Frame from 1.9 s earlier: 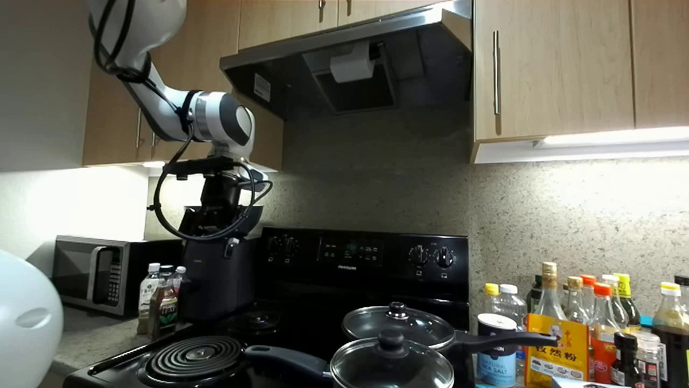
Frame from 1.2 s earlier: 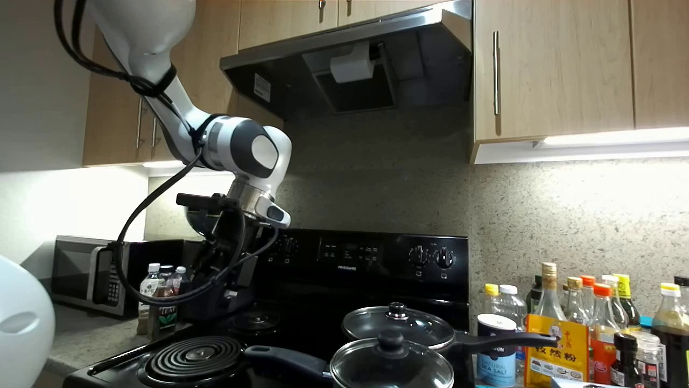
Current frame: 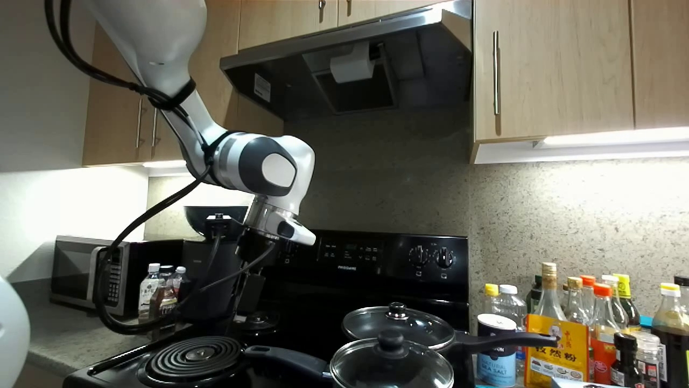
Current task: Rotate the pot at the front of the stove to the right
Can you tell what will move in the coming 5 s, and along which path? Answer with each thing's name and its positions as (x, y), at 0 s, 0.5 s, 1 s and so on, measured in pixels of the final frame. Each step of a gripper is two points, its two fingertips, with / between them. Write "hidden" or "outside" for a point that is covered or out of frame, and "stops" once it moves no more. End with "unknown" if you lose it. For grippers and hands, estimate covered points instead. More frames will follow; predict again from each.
gripper: (233, 335)/(231, 317) (249, 335)/(252, 317) (264, 355)/(277, 333) (280, 374)/(296, 351) outside/(285, 374) outside outside outside outside outside/(278, 383) outside/(288, 371)

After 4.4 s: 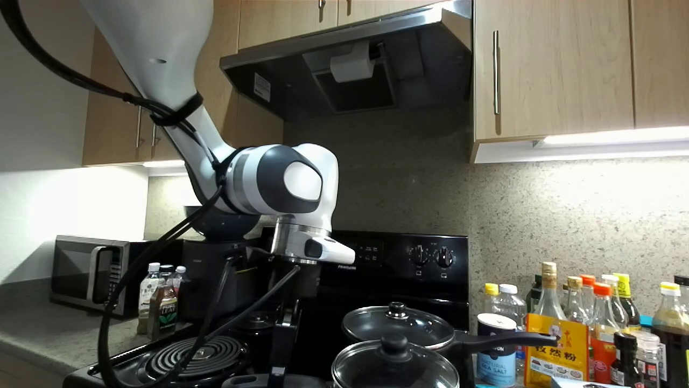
dark pot with glass lid: (384, 374) (384, 374) (383, 373) (382, 372) (371, 368) (359, 365) stops
gripper: outside/(278, 383) outside/(285, 374) outside/(300, 376) outside outside outside outside outside outside/(277, 386) (260, 348)/(256, 343) (259, 353)/(263, 345)

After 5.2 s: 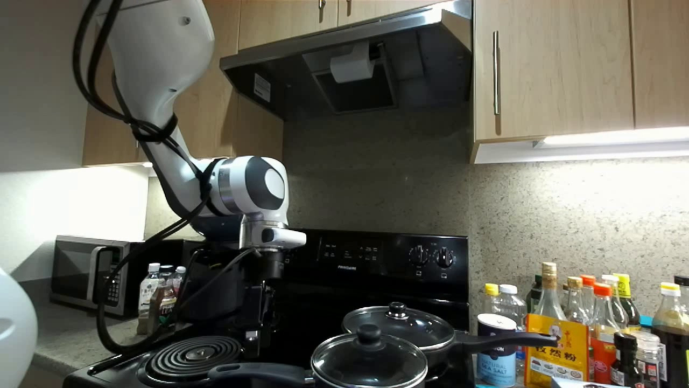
gripper: (254, 356)/(265, 347) (235, 372)/(259, 362) (222, 387)/(257, 377) outside outside outside outside (208, 375)/(252, 369) (257, 382)/(279, 369) (269, 369)/(283, 358) (266, 362)/(278, 352)

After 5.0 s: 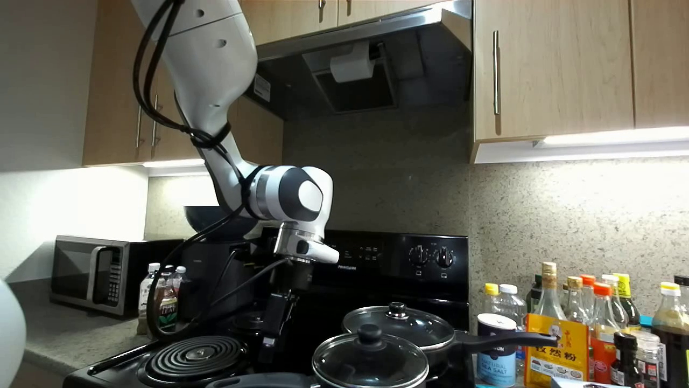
dark pot with glass lid: (360, 369) (360, 369) (362, 369) (368, 370) (372, 370) (372, 370) (372, 370) (375, 370) (380, 370) stops
gripper: (266, 362)/(278, 352) (273, 380)/(283, 369) outside/(290, 385) outside outside outside (235, 381)/(262, 364) outside/(274, 376) outside outside outside

